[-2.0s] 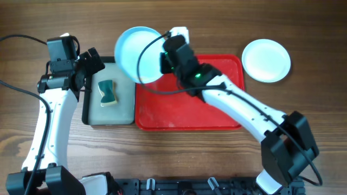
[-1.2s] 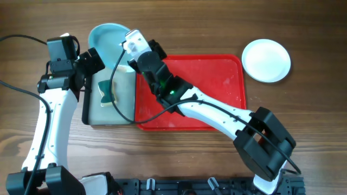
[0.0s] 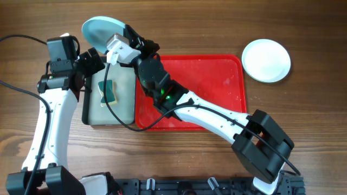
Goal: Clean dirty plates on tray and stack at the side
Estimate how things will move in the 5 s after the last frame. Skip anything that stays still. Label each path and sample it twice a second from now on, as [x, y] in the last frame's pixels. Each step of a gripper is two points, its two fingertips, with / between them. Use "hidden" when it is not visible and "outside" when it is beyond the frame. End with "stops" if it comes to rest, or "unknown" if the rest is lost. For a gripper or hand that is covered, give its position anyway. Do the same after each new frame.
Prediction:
light blue plate: [106, 36] [111, 36] [160, 36] [209, 36] [264, 46] [268, 57] [266, 60] stops
robot's right gripper: [126, 26]/[126, 26] [133, 26]/[133, 26] [159, 40]/[160, 40] [228, 38]/[228, 38] [287, 57]/[287, 57] [293, 67]/[293, 67] [277, 60]/[293, 70] [228, 68]/[251, 65] [227, 64]/[250, 60] [227, 62]/[250, 59] [251, 38]/[289, 25]

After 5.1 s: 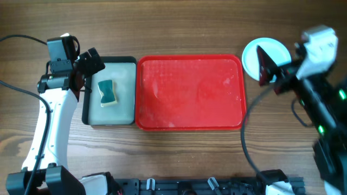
robot's left gripper: [70, 69]/[96, 57] [70, 69]/[96, 57] [70, 69]/[96, 57] [70, 69]/[96, 57] [70, 69]/[96, 57] [70, 69]/[96, 57] [59, 62]/[87, 49] [38, 91]/[72, 76] [57, 123]/[91, 114] [61, 125]/[93, 117] [57, 98]/[88, 99]
robot's right gripper: [260, 46]/[303, 32] [277, 87]/[330, 71] [258, 95]/[299, 88] [242, 102]/[272, 96] stops

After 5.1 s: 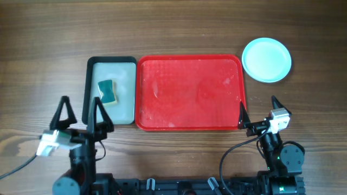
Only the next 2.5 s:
robot's left gripper: [65, 95]/[95, 96] [79, 97]/[104, 95] [88, 106]/[111, 100] stops

